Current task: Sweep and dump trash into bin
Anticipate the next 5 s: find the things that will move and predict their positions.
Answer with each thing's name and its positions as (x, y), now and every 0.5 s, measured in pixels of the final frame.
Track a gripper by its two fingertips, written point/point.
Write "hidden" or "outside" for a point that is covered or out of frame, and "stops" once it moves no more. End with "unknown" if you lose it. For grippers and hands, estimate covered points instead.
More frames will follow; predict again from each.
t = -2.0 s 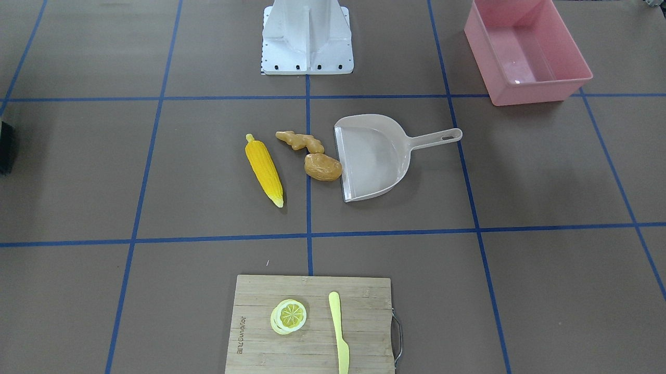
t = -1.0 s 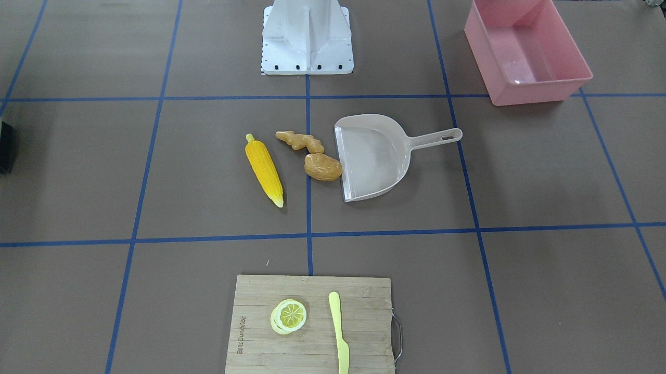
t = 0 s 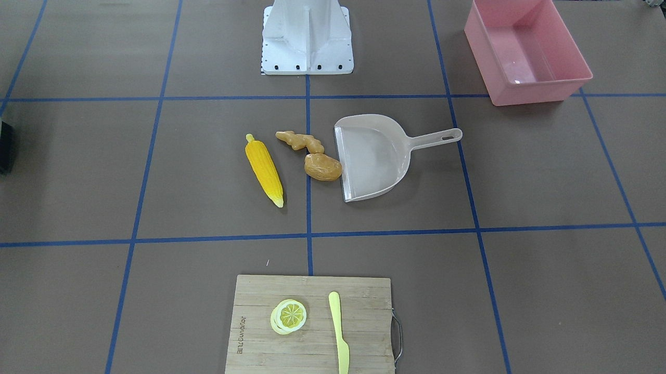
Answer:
robot's left gripper: outside outside/(664, 110) (659, 157)/(612, 130) (530, 177)/(500, 144) (444, 152)/(428, 121) (434, 148)/(421, 118) (445, 154)/(433, 125) (448, 154)/(435, 127) (439, 158)/(426, 130) stops
robot's right gripper: outside outside outside outside outside outside outside (3, 86)/outside (9, 84)/outside (11, 86)/outside (7, 93)/outside

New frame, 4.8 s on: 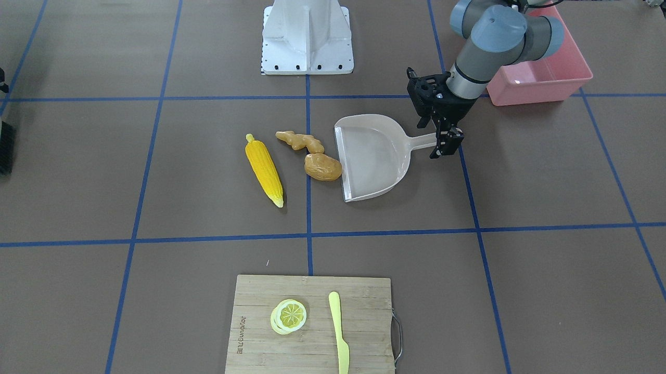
hand brush with black bristles: (1, 137) (8, 138) (14, 139) (58, 152) (108, 168) (157, 180) (190, 166) (220, 154) (246, 154) (271, 154) (297, 153)
yellow corn cob: (264, 170) (264, 170) (264, 170) (264, 170) (264, 170) (264, 170) (264, 170) (267, 170) (281, 170) (295, 170) (315, 169)
ginger root: (300, 141) (300, 141) (300, 141) (300, 141) (300, 141) (300, 141) (300, 141) (301, 141) (308, 140) (315, 139) (327, 137)
brown potato: (323, 167) (323, 167) (323, 167) (323, 167) (323, 167) (323, 167) (323, 167) (323, 167) (326, 167) (329, 167) (342, 169)
robot's left gripper: (432, 158)/(421, 130) (441, 157)/(429, 129) (441, 156)/(429, 129) (440, 156)/(429, 128) (441, 156)/(429, 128) (444, 154)/(432, 127) (450, 152)/(439, 125) (447, 150)/(436, 124) (443, 148)/(432, 121) stops
robot's right gripper: (9, 90)/outside (5, 95)/outside (22, 98)/(12, 100) (49, 117)/(38, 119) (101, 133)/(88, 134) (163, 133)/(151, 136) (201, 121)/(191, 123) (224, 109)/(214, 110) (247, 107)/(238, 108) (274, 112)/(264, 113) (303, 113)/(293, 114)

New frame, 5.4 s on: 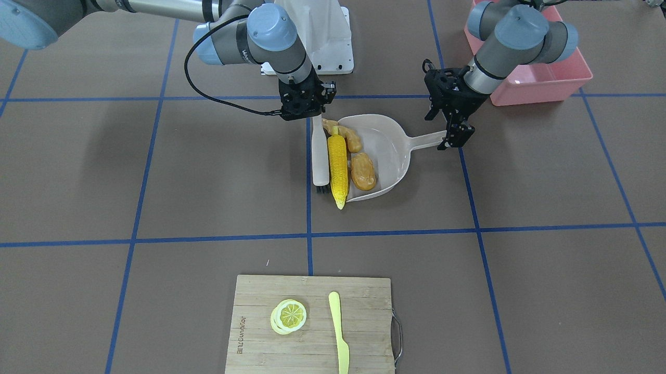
beige dustpan: (381, 155) (382, 155) (382, 155) (383, 156) (383, 155) (382, 155) (381, 154) (381, 153) (380, 152) (418, 143) (463, 132)
hand brush with black bristles: (321, 153) (331, 146) (341, 140) (350, 133) (308, 145) (265, 156) (211, 164) (147, 170) (83, 176) (64, 172) (53, 167)
yellow corn cob: (338, 167) (350, 167) (361, 166) (373, 165) (373, 165) (373, 164) (372, 164) (371, 162) (371, 161) (410, 153) (457, 143)
ginger root: (343, 134) (353, 134) (362, 135) (371, 135) (370, 135) (368, 135) (367, 134) (366, 133) (365, 132) (397, 124) (435, 115)
brown potato: (362, 171) (373, 171) (384, 171) (395, 171) (395, 171) (395, 171) (395, 170) (395, 168) (395, 166) (435, 156) (482, 144)
robot's left gripper: (439, 149)/(428, 122) (438, 149)/(427, 122) (436, 149)/(425, 122) (437, 150)/(425, 124) (434, 148)/(424, 127) (430, 142)/(424, 129) (428, 137)/(425, 133) (426, 134)/(426, 134) (426, 131)/(426, 131) (439, 123)/(439, 123) (491, 102)/(491, 102)
robot's right gripper: (324, 112)/(315, 113) (346, 106)/(336, 109) (359, 98)/(350, 101) (354, 93)/(345, 96) (335, 84)/(326, 88) (289, 95)/(280, 98) (230, 117)/(220, 120) (151, 130)/(140, 133) (98, 130)/(86, 132) (80, 115)/(68, 116) (66, 114)/(55, 114)

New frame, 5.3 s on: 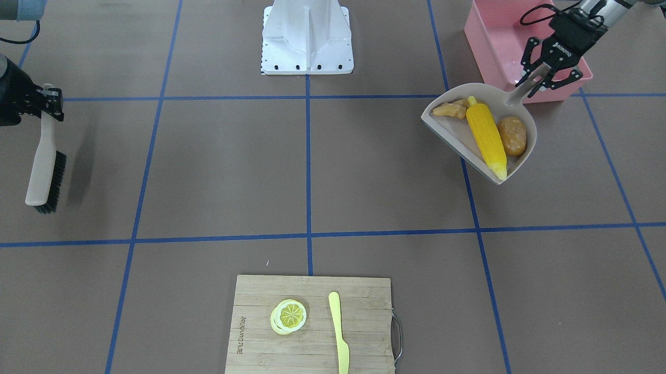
beige dustpan: (490, 126) (541, 96) (587, 67) (579, 47) (570, 28) (567, 16) (572, 17) (578, 17) (583, 17) (589, 16) (587, 21)
hand brush with black bristles: (46, 164) (46, 168) (46, 170) (36, 156) (26, 141) (20, 132) (20, 134) (21, 135) (23, 134) stops
yellow corn cob: (486, 137) (541, 108) (589, 80) (579, 57) (568, 35) (563, 22) (566, 23) (569, 25) (545, 36) (508, 51) (498, 55)
ginger root: (458, 110) (509, 84) (554, 59) (549, 38) (543, 17) (542, 4) (547, 5) (553, 6) (544, 21) (527, 44) (522, 50)
brown potato: (511, 136) (562, 104) (608, 73) (600, 56) (592, 38) (588, 27) (592, 28) (596, 29) (571, 42) (531, 63) (522, 68)
robot's left gripper: (525, 93)/(525, 93) (589, 66)/(589, 66) (604, 26)/(604, 26) outside outside outside outside outside outside outside outside
robot's right gripper: (63, 119)/(52, 120) (62, 124)/(51, 125) (64, 126)/(53, 127) (57, 110)/(46, 111) (39, 92)/(29, 93) (34, 92)/(23, 93) (33, 94)/(23, 95) (34, 95)/(24, 96) (38, 96)/(24, 97) (48, 96)/(15, 99) (45, 100)/(8, 104)

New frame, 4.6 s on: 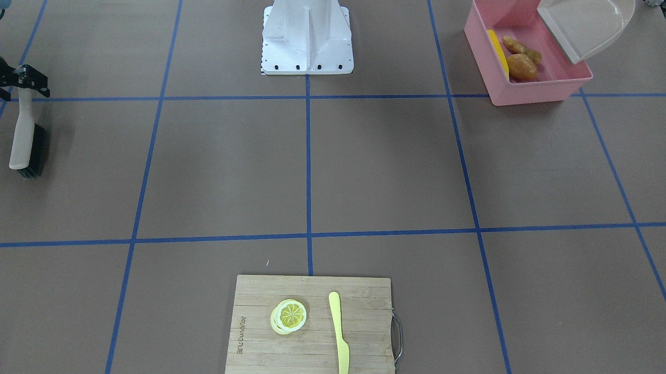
beige dustpan: (590, 16) (586, 22) (582, 29) (569, 42) (531, 69) (492, 97) (449, 127) (401, 158) (387, 160) (375, 161) (364, 161)
robot's left gripper: outside outside outside (626, 5)/(626, 5) (610, 37)/(610, 37) (552, 75)/(552, 75) (496, 112)/(496, 112) (453, 150)/(453, 150) (433, 153)/(433, 153) (415, 155)/(415, 155) (410, 162)/(408, 143)
robot's right gripper: (49, 95)/(13, 99) (41, 102)/(3, 107) (6, 112)/outside outside outside outside outside outside outside outside outside

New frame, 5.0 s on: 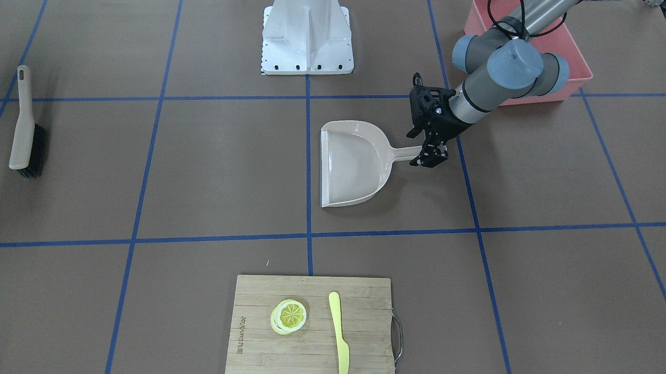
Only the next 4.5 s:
robot's left gripper: (411, 162)/(408, 142) (448, 166)/(440, 134) (537, 173)/(514, 140) (643, 153)/(602, 139) outside/(638, 124) outside/(648, 116) outside/(657, 116) outside/(662, 115) stops

